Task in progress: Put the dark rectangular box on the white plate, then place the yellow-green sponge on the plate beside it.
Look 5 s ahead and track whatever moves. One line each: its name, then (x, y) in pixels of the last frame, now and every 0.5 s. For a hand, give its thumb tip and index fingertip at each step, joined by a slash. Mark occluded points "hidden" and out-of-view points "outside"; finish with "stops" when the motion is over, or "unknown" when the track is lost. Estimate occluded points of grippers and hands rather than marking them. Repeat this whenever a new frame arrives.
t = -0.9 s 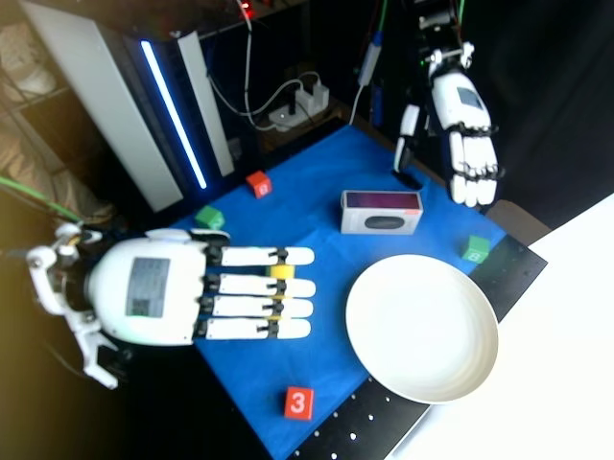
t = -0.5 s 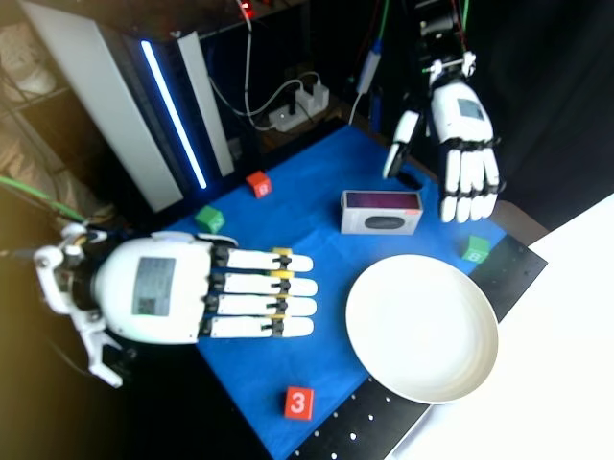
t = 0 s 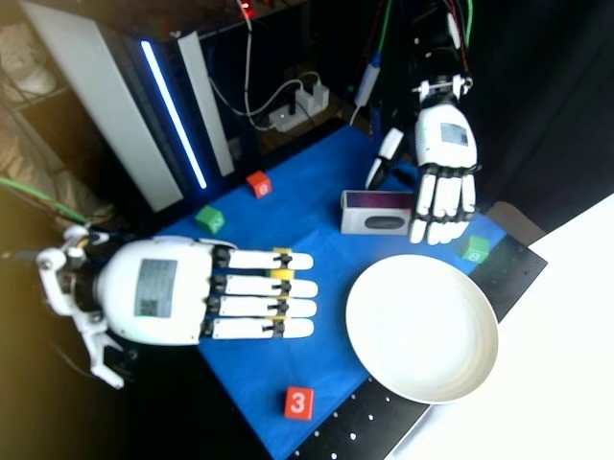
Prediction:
purple and white rectangular box: (382, 212) (380, 212) (413, 201) (435, 268) (448, 301) (440, 323) stops
yellow sponge: (280, 286) (280, 286) (280, 286) (280, 286) (280, 286) (280, 286) (280, 286) (297, 271) (318, 254) (339, 236) (377, 240)
left robot hand: (236, 250)/(313, 262) (237, 252)/(314, 265) (241, 250)/(318, 261) (248, 254)/(322, 265) (255, 253)/(330, 265) (259, 253)/(333, 269) (256, 258)/(331, 276) (274, 255)/(338, 267) (298, 248)/(348, 255) (321, 241)/(357, 243) (359, 246)/(395, 251)
right robot hand: (368, 189)/(414, 241) (379, 195)/(391, 243) (408, 173)/(425, 213) (427, 243)/(462, 277) (439, 280)/(475, 315) (418, 278)/(486, 338) (389, 220)/(468, 271) (370, 187)/(454, 229) (354, 164)/(445, 199) (338, 141)/(435, 169) (342, 126)/(446, 153)

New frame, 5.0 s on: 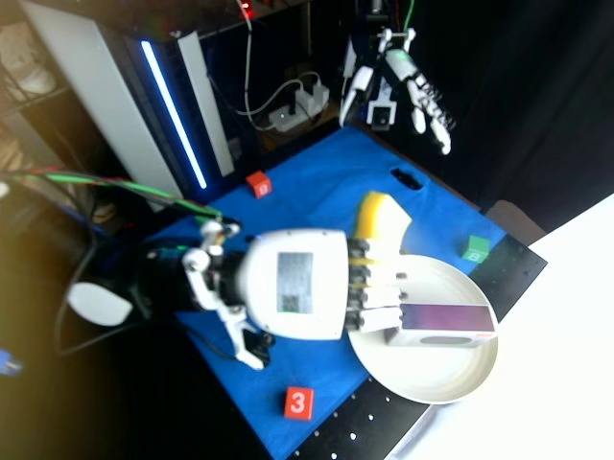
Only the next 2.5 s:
yellow sponge: (377, 240) (394, 259) (386, 283) (381, 298) stops
left robot hand: (359, 246)/(395, 251) (378, 263)/(418, 269) (375, 261)/(447, 287) (345, 250)/(426, 285) (274, 225)/(329, 256) (204, 200)/(232, 227)
right robot hand: (342, 126)/(446, 153) (338, 113)/(446, 145) (340, 114)/(447, 146) (341, 109)/(450, 141) (342, 96)/(456, 128) (343, 83)/(462, 115)

